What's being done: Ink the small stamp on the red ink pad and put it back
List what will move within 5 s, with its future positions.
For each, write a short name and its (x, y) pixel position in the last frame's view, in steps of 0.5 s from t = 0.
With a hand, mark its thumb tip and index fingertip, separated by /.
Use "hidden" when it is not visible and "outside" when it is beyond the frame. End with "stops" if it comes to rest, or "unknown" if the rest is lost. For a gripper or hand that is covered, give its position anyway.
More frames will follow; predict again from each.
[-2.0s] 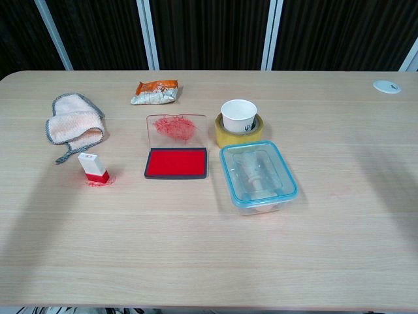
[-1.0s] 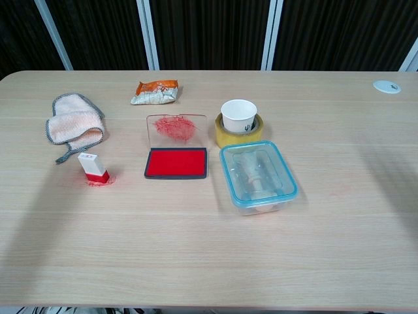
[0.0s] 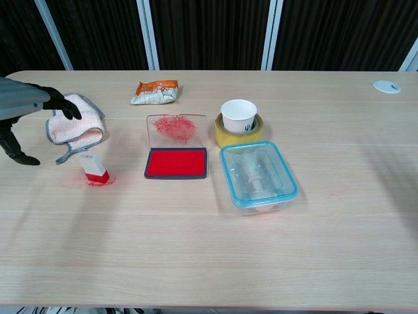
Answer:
small white and red stamp: (94, 168) (94, 168) (94, 168) (94, 168) (94, 168) (93, 169) (94, 167) (109, 147) (130, 142) (149, 143) (156, 148)
left robot hand: (39, 163)/(71, 118) (66, 168)/(84, 140) (79, 173)/(91, 151) (87, 173)/(94, 156) (90, 171)/(95, 157) (90, 170)/(93, 158) (91, 167)/(93, 154) (107, 148)/(106, 134) (129, 142)/(126, 129) (148, 144)/(144, 131) (156, 149)/(153, 135)

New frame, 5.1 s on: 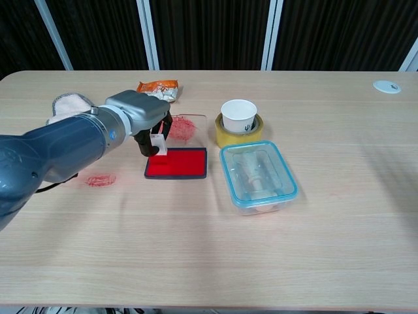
small white and red stamp: (157, 148) (162, 152) (162, 152) (163, 150) (163, 147) (164, 152) (164, 153) (164, 153) (161, 139) (119, 140) (102, 152)
left robot hand: (157, 150)/(153, 136) (162, 154)/(159, 140) (164, 155)/(161, 140) (165, 153)/(162, 139) (165, 149)/(163, 135) (166, 155)/(164, 141) (167, 156)/(165, 142) (167, 157)/(165, 143) (163, 142)/(160, 128) (122, 143)/(119, 127) (104, 156)/(101, 140)

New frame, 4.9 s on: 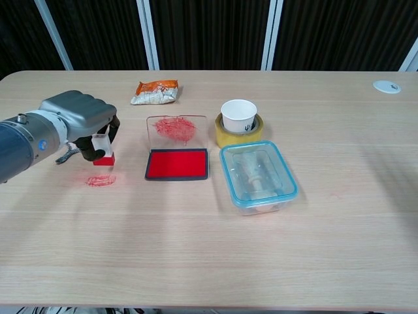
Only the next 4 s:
small white and red stamp: (101, 150) (105, 160) (107, 164) (108, 167) stops
left robot hand: (103, 153)/(100, 137) (107, 162)/(104, 146) (109, 166)/(107, 150) (110, 170)/(108, 154) (107, 171)/(106, 155) (103, 173)/(109, 148) (95, 176)/(118, 124) (31, 143)/(53, 67) outside

